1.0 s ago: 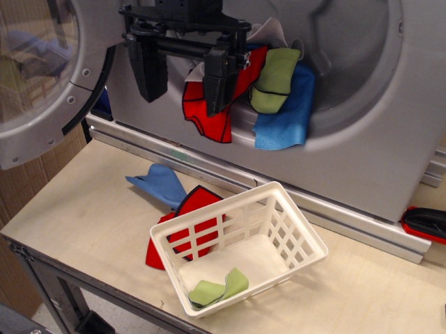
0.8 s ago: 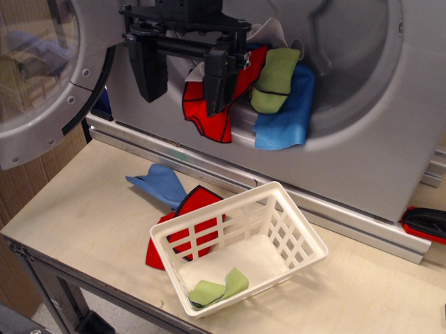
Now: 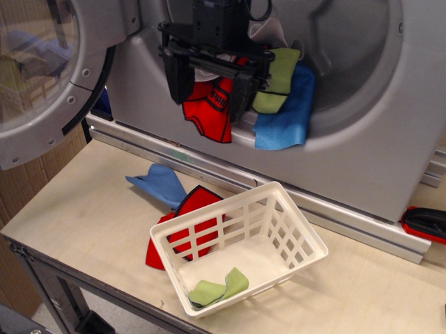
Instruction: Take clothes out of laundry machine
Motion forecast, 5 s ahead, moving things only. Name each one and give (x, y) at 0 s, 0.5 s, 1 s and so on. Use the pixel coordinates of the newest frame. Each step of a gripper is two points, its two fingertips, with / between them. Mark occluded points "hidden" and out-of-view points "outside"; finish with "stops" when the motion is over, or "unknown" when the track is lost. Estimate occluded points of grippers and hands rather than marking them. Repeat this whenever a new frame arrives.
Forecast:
red cloth with black trim: (218, 99) (218, 99) (218, 99) (218, 99) (217, 106) (217, 122) (222, 146) (215, 198) (187, 282) (172, 290) (204, 284)
green cloth: (275, 81) (275, 81) (275, 81) (275, 80) (270, 82) (260, 87) (259, 101) (253, 144) (229, 216) (209, 239) (240, 250)
large blue cloth: (282, 104) (282, 104) (282, 104) (282, 104) (282, 105) (283, 106) (290, 127) (296, 172) (281, 242) (259, 245) (278, 237)
white cloth: (238, 53) (238, 53) (238, 53) (241, 54) (242, 59) (242, 73) (240, 87) (230, 128) (198, 202) (182, 221) (219, 228)
black robot gripper: (181, 102)/(236, 120) (200, 77)/(247, 105) (213, 58)/(252, 89) (221, 62)/(258, 89) (229, 71)/(257, 92) (234, 87)/(248, 98) (234, 102)/(246, 109) (223, 145)/(237, 150) (192, 214)/(210, 221) (173, 233)/(191, 239) (210, 239)/(226, 245)

